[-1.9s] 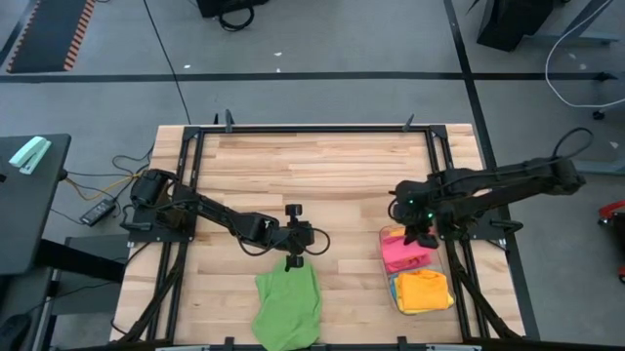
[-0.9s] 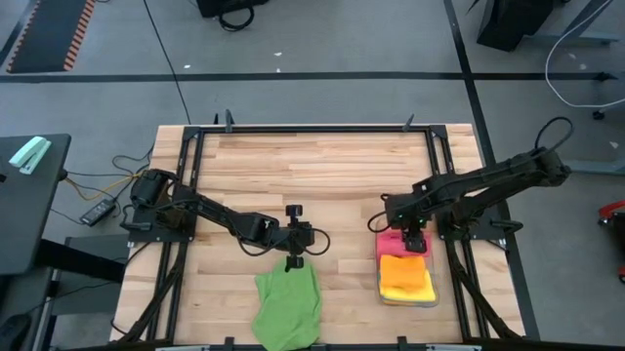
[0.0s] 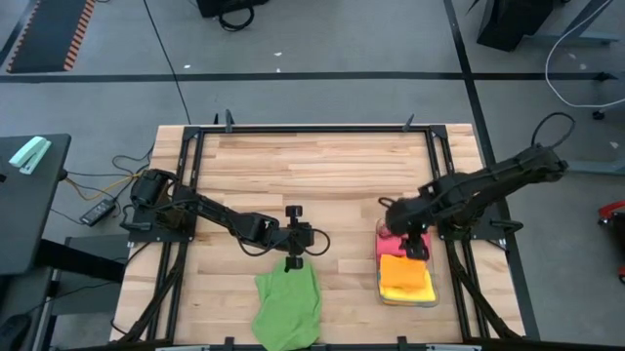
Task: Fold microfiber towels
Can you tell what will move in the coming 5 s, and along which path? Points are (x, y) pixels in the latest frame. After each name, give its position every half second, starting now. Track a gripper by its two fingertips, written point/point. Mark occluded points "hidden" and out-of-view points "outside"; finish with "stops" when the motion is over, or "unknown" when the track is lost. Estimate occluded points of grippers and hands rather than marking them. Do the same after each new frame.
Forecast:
green microfiber towel: (288, 305) (288, 305) (288, 305) (288, 305) (288, 305) (288, 305) (288, 305) (288, 305) (288, 296) (280, 175) (278, 136)
robot's left gripper: (312, 234)/(312, 236) (312, 235)/(312, 236) (312, 235)/(312, 236) (312, 235)/(312, 236) (311, 250)/(311, 251) (306, 266)/(306, 270) (306, 253)/(304, 264) (300, 259)/(299, 264) (295, 248)/(295, 249) (279, 137)/(280, 138) (282, 165)/(282, 166)
robot's right gripper: (401, 248)/(399, 236) (404, 286)/(401, 273) (404, 298)/(403, 285) (407, 290)/(408, 279) (389, 276)/(388, 264) (343, 269)/(340, 257) (327, 264)/(323, 253) (328, 262)/(324, 252) (326, 262)/(322, 252) (326, 254)/(323, 243) (328, 250)/(325, 239)

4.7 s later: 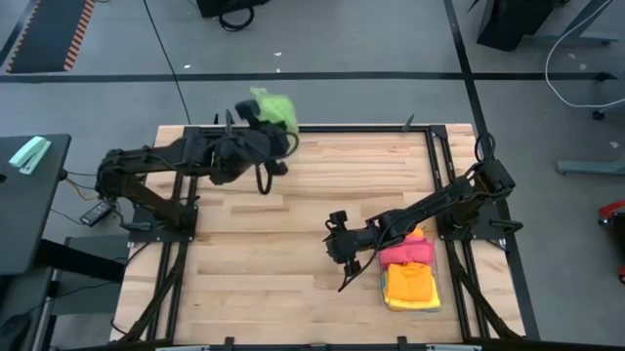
green microfiber towel: (274, 115) (281, 149) (288, 183) (292, 204) (292, 204) (292, 204) (290, 207) (289, 214) (292, 218) (298, 230) (303, 241)
robot's left gripper: (285, 120)/(286, 122) (279, 197)/(279, 200) (282, 238)/(282, 240) (285, 194)/(287, 202) (288, 176)/(291, 184) (290, 172)/(293, 179) (303, 185)/(303, 185) (314, 224)/(314, 224) (321, 245)/(321, 246) (327, 277)/(327, 277) (317, 298)/(311, 308)
robot's right gripper: (327, 252)/(324, 241) (328, 250)/(326, 239) (327, 243)/(324, 232) (335, 242)/(332, 232) (338, 239)/(335, 229) (338, 240)/(336, 229) (337, 238)/(335, 228) (337, 231)/(336, 219) stops

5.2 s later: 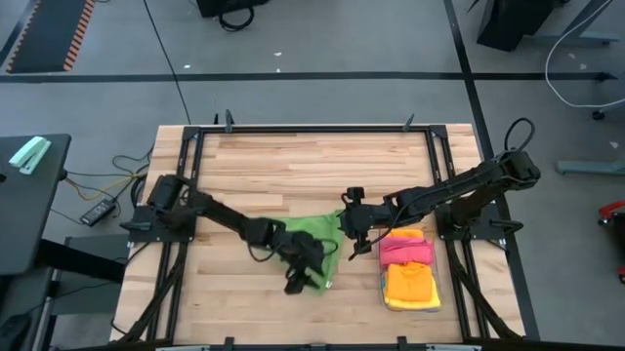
green microfiber towel: (306, 246) (306, 246) (306, 246) (302, 239) (297, 233) (294, 228) (291, 225) stops
robot's left gripper: (323, 282)/(318, 293) (328, 222)/(328, 234) (328, 213)/(327, 223) (329, 221)/(329, 222) (311, 185)/(311, 185) (267, 161)/(267, 162) (266, 160)/(270, 169) (293, 208)/(294, 217) (308, 225)/(308, 234) (306, 230)/(305, 239) (303, 236)/(302, 244)
robot's right gripper: (339, 228)/(337, 216) (339, 228)/(338, 217) (340, 229)/(339, 218) (340, 229)/(338, 218) (340, 229)/(339, 218) (341, 232)/(340, 220) (340, 232)/(339, 221) (343, 220)/(342, 210) (332, 207)/(332, 197) (321, 207)/(321, 200) (322, 204)/(321, 198)

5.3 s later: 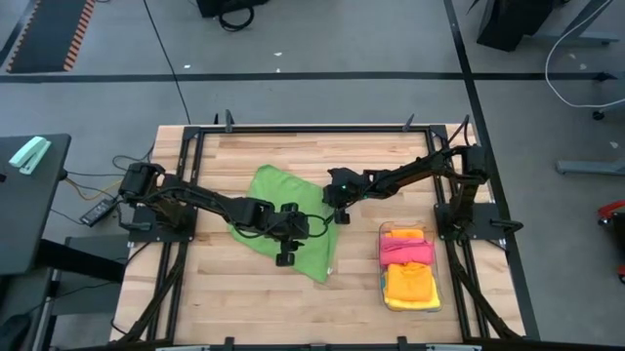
green microfiber towel: (288, 222) (286, 220) (284, 218) (284, 218) (284, 218) (284, 218) (285, 218) (287, 220) (301, 229) (316, 238) (308, 240)
robot's left gripper: (304, 237)/(303, 245) (314, 249)/(313, 260) (309, 250)/(310, 261) (303, 259)/(299, 267) (299, 259)/(295, 266) (304, 262)/(299, 269) (306, 267)/(304, 270) (310, 268)/(310, 269) (332, 272)/(331, 273) (338, 284)/(338, 284) (308, 284)/(308, 285)
robot's right gripper: (322, 202)/(322, 201) (325, 191)/(325, 191) (323, 192)/(323, 192) (323, 193)/(323, 193) (323, 193)/(323, 193) (322, 193)/(322, 193) (322, 194)/(322, 194) (335, 194)/(335, 194) (352, 207)/(352, 207) (367, 210)/(367, 210) (335, 205)/(335, 205)

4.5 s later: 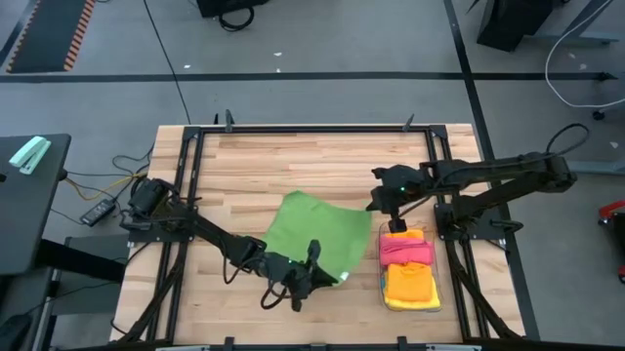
green microfiber towel: (316, 238) (308, 240) (300, 242) (297, 240) (296, 239) (296, 239) (296, 239) (296, 239) (296, 238) (297, 233) (303, 217)
robot's left gripper: (338, 284)/(338, 284) (308, 284)/(308, 285) (282, 266)/(281, 268) (263, 258)/(263, 259) (256, 257)/(256, 259) (256, 259)/(255, 261) (258, 261)/(258, 265) (257, 260)/(257, 265) (255, 261)/(255, 268) (255, 262)/(255, 267) (274, 265)/(274, 271)
robot's right gripper: (367, 210)/(367, 210) (335, 205)/(335, 205) (314, 195)/(314, 195) (294, 190)/(294, 190) (292, 187)/(292, 187) (292, 188)/(292, 188) (299, 195)/(297, 186) (301, 231)/(300, 221) (300, 235)/(301, 225) (305, 233)/(302, 224) (305, 214)/(302, 207)

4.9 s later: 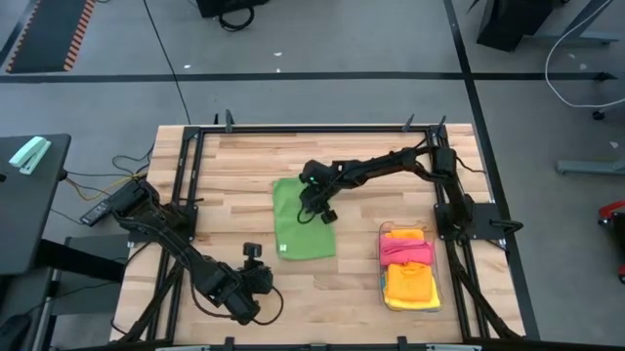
green microfiber towel: (304, 217) (303, 217) (302, 217) (302, 217) (302, 217) (302, 217) (303, 229) (304, 241) (306, 255) (306, 258) (305, 253)
robot's left gripper: (269, 267)/(268, 273) (281, 253)/(281, 264) (285, 250)/(282, 260) (286, 251)/(284, 258) (285, 257)/(285, 258) (286, 260)/(286, 261) (286, 259)/(286, 261) (291, 281)/(291, 281) (294, 306)/(293, 307) (283, 281)/(283, 282) (276, 253)/(276, 255)
robot's right gripper: (306, 214)/(303, 207) (310, 224)/(306, 217) (323, 239)/(320, 232) (327, 259)/(323, 251) (328, 261)/(324, 253) (324, 262)/(321, 251) (324, 253)/(322, 249) (332, 273)/(331, 273) (339, 295)/(339, 295) (326, 264)/(326, 263) (321, 237)/(320, 236)

